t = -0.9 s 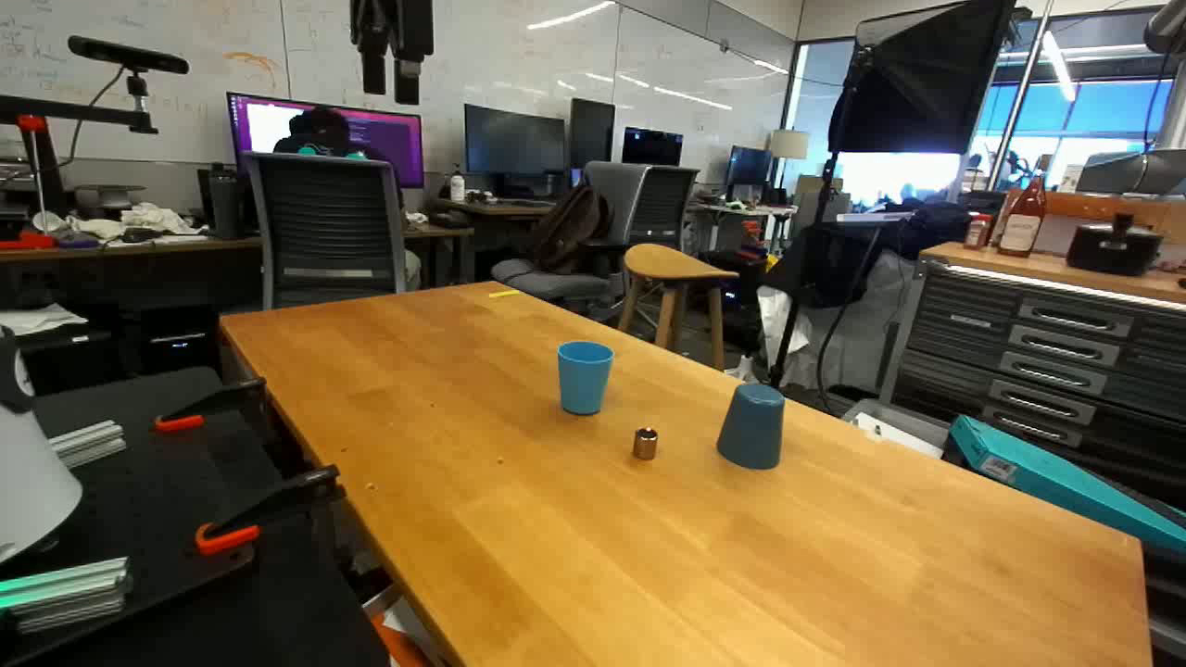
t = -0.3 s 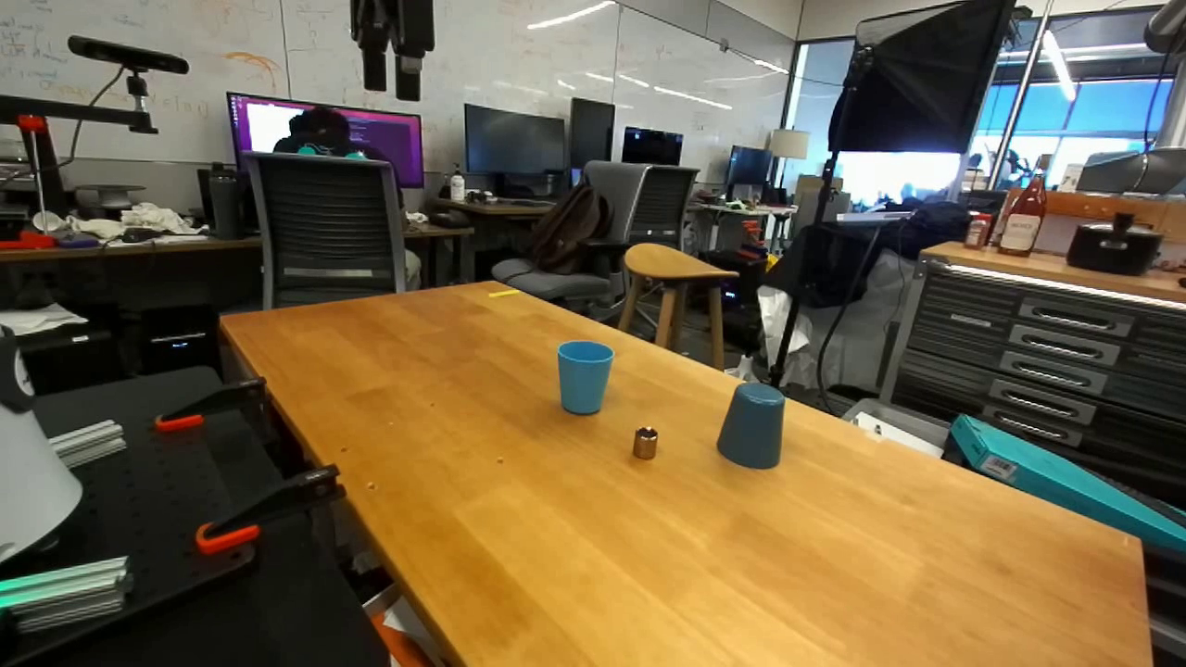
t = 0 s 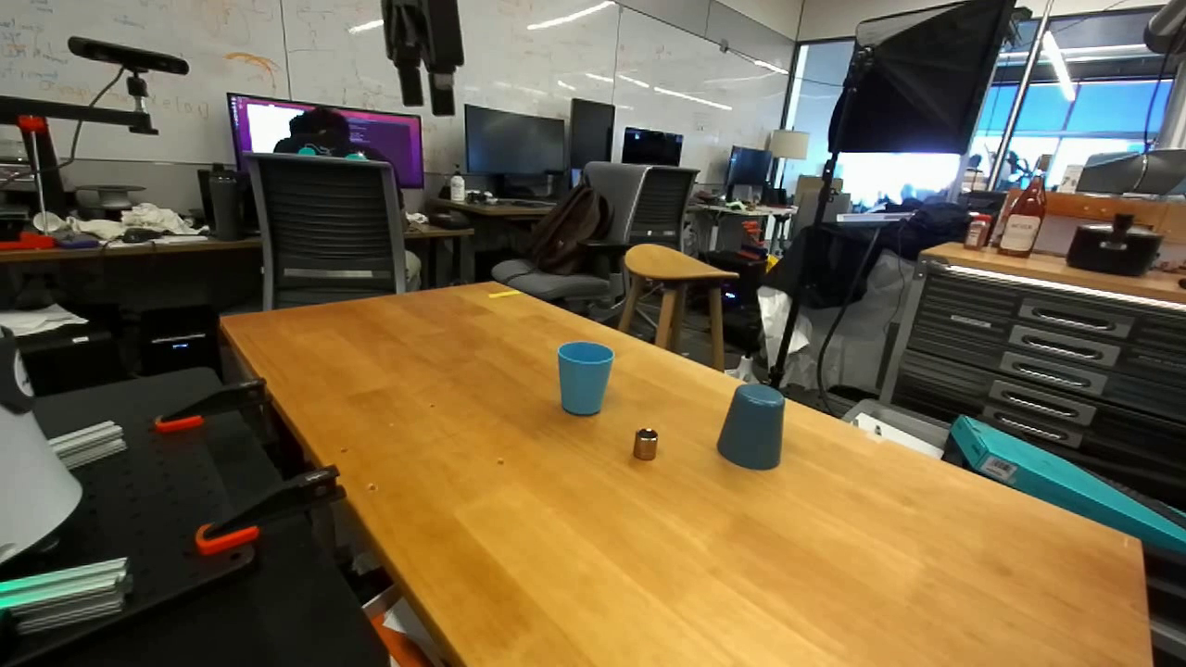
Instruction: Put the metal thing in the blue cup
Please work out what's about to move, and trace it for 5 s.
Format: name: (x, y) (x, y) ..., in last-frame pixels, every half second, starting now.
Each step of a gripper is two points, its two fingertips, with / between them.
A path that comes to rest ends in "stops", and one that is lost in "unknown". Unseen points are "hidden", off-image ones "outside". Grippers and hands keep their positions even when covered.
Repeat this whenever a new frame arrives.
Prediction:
small metal cylinder: (645, 443) (645, 443) (645, 443) (645, 443) (645, 443) (645, 443) (650, 440) (629, 401) (605, 356) (583, 326) hidden
gripper: (448, 117)/(419, 109) (591, 240)/(568, 228) (625, 314)/(606, 297) (615, 378)/(610, 357) (635, 422)/(637, 397) (636, 460)/(642, 432) (650, 453)/(653, 440) (649, 419)/(650, 409) (612, 345)/(613, 336) (583, 338)/(584, 329) (598, 358)/(598, 350)

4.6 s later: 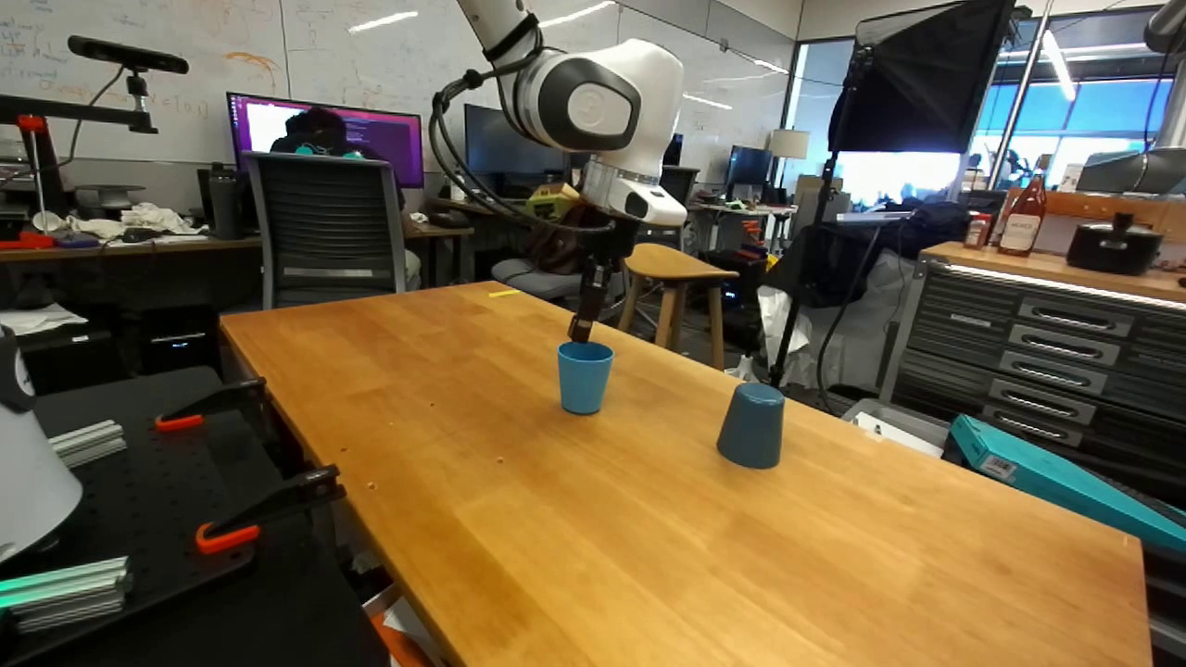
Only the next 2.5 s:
gripper: (580, 342)/(581, 334) (607, 359)/(607, 351) (634, 358)/(633, 343) (603, 369)/(603, 369) (634, 322)/(633, 321) (655, 242)/(650, 242)

